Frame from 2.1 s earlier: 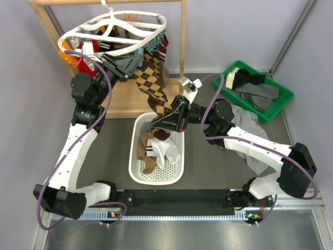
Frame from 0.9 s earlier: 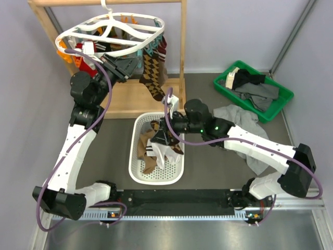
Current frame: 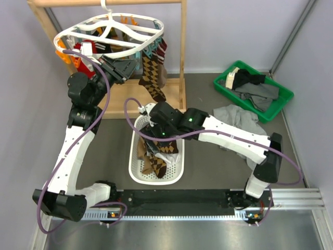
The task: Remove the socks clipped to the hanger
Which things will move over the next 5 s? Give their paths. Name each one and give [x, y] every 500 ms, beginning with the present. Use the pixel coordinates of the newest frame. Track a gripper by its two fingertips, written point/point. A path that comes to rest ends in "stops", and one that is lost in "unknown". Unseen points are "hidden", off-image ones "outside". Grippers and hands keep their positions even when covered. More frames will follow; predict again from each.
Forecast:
brown argyle sock: [151, 79] [151, 82] [152, 81] [154, 80] [157, 80] [158, 80] [147, 83] [155, 85] [144, 89] [148, 93] [137, 99]
white round clip hanger: [109, 36] [109, 37] [109, 37] [108, 37] [108, 38] [108, 38] [108, 39] [108, 39] [109, 41] [109, 42] [105, 42]
robot's left gripper: [136, 60]/[137, 59] [136, 61]/[137, 60] [136, 61]/[137, 60] [136, 61]/[137, 60] [135, 62]/[137, 62] [135, 63]/[137, 62] [135, 63]/[136, 62] [135, 63]/[136, 62] [131, 77]/[138, 73] [129, 100]/[142, 99] [134, 97]/[146, 98]
robot's right gripper: [150, 149]/[162, 138] [158, 106]/[170, 99] [146, 78]/[155, 72] [146, 72]/[157, 66] [146, 72]/[159, 66] [148, 70]/[162, 64] [150, 66]/[162, 60] [146, 67]/[156, 62] [148, 67]/[148, 67] [142, 71]/[142, 71] [136, 76]/[136, 76]

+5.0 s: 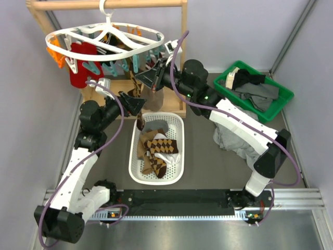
brown argyle sock: [137, 99] [139, 95] [140, 103] [141, 106] stops
robot's left gripper: [134, 98]/[146, 98] [139, 95]/[139, 95] [138, 102]/[138, 102] [140, 105]/[140, 105] stops
robot's right gripper: [136, 76]/[136, 76] [135, 78]/[137, 77] [136, 74]/[150, 69] [138, 60]/[155, 52] [132, 68]/[148, 60] [131, 65]/[145, 59] [136, 57]/[138, 57] [131, 60]/[140, 56] [129, 64]/[138, 60] [129, 62]/[141, 56] [127, 63]/[142, 56]

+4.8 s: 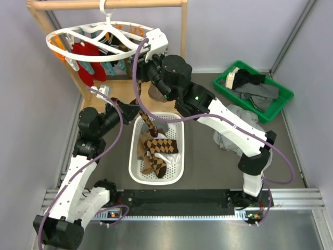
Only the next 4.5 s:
brown argyle sock: [143, 107] [143, 108] [143, 108] [144, 111] [147, 132] [153, 149] stops
robot's left gripper: [142, 106]/[142, 106] [142, 106]/[142, 106] [142, 106]/[142, 106] [142, 107]/[142, 107] [143, 122]/[143, 122] [149, 140]/[149, 140] [148, 144]/[154, 140] [144, 125]/[154, 122] [138, 123]/[148, 126] [138, 125]/[148, 127]
robot's right gripper: [129, 62]/[143, 55] [127, 65]/[141, 58] [128, 65]/[137, 60] [132, 61]/[133, 60] [132, 61]/[133, 61] [126, 72]/[141, 66] [143, 90]/[165, 81] [177, 114]/[197, 106] [195, 125]/[213, 118] [189, 129]/[208, 123]

